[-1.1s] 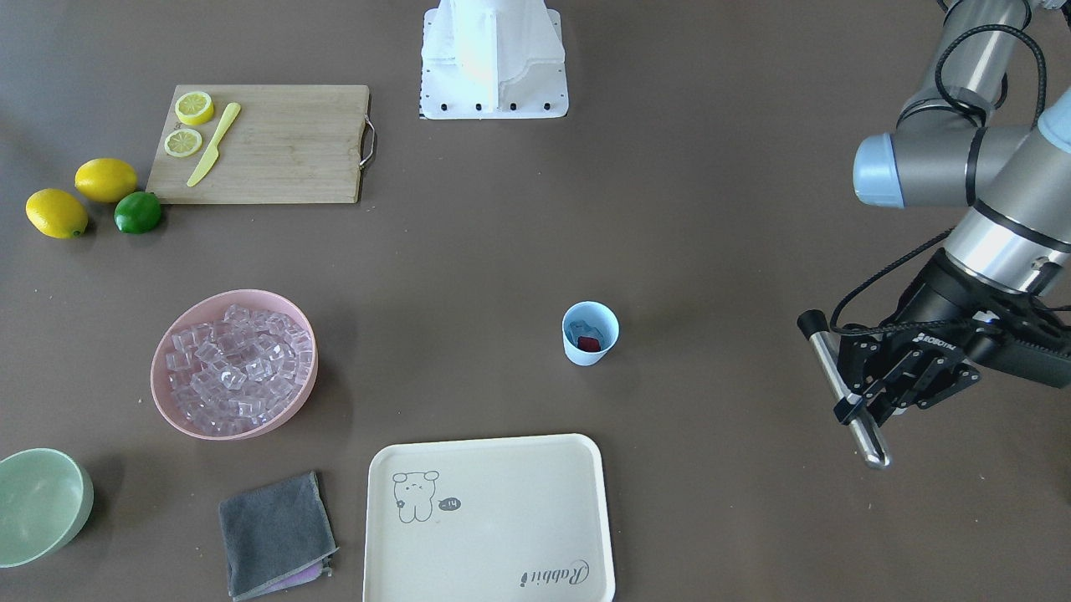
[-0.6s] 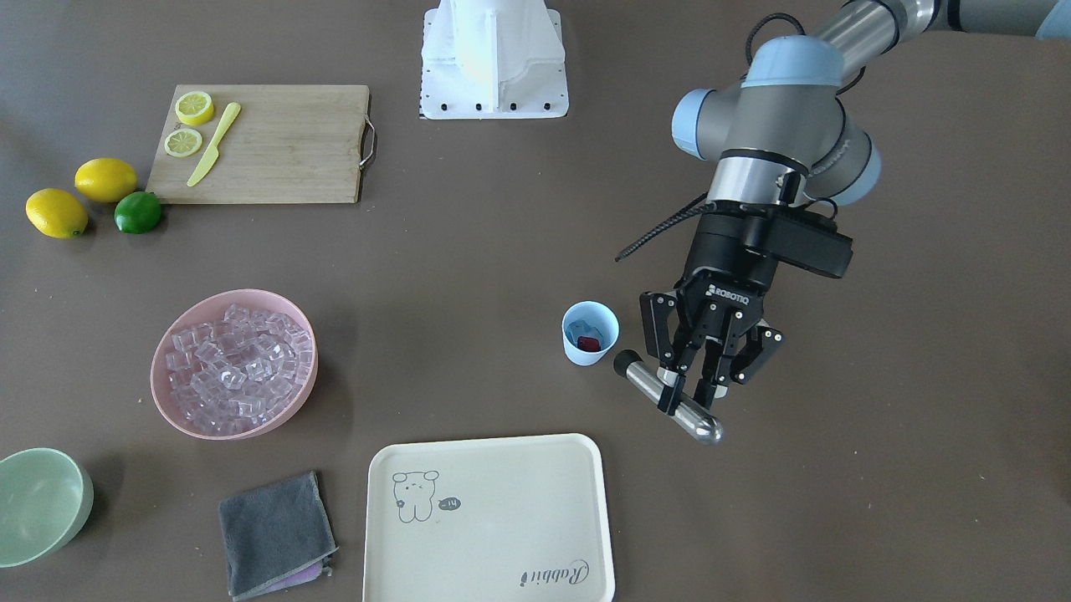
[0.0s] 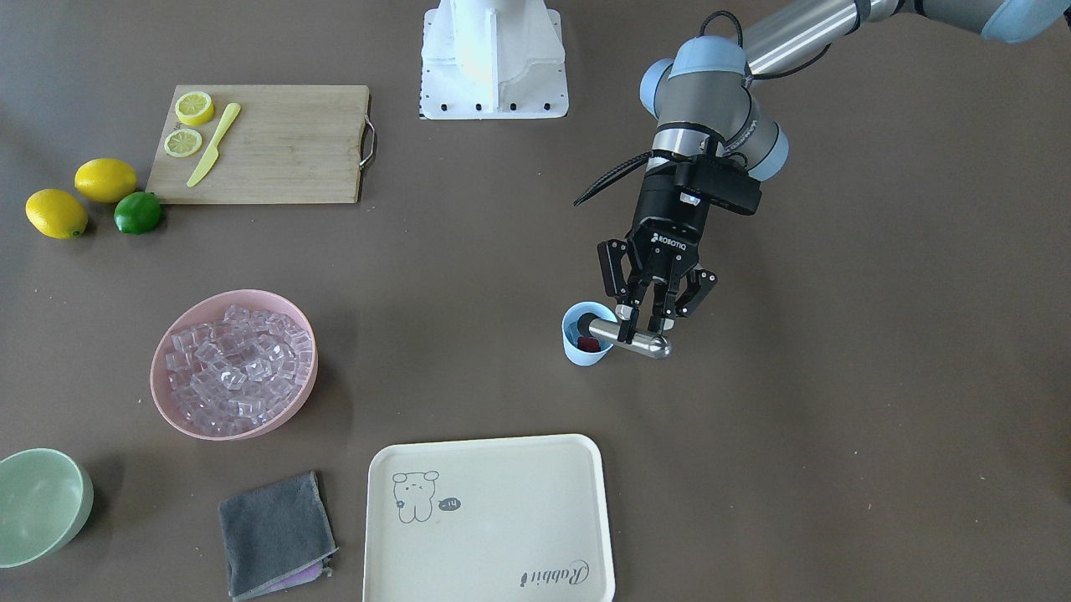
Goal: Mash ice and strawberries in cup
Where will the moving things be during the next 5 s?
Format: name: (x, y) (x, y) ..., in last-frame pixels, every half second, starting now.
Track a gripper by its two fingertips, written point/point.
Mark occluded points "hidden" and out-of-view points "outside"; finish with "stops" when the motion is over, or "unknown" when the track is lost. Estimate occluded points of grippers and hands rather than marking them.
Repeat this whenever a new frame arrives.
steel muddler with black tip: (624, 336) (634, 342) (631, 333) (628, 325) (678, 329) (868, 362) (902, 337) (906, 300) (910, 274) (916, 280) (922, 286)
robot's left gripper: (645, 350)/(623, 344) (655, 351)/(634, 345) (666, 337)/(645, 329) (640, 328)/(621, 322) (666, 347)/(646, 339) (881, 402)/(862, 397) (1008, 334)/(996, 334) (941, 297)/(928, 297) (923, 309)/(908, 306) (986, 321)/(943, 312) outside/(1058, 320)

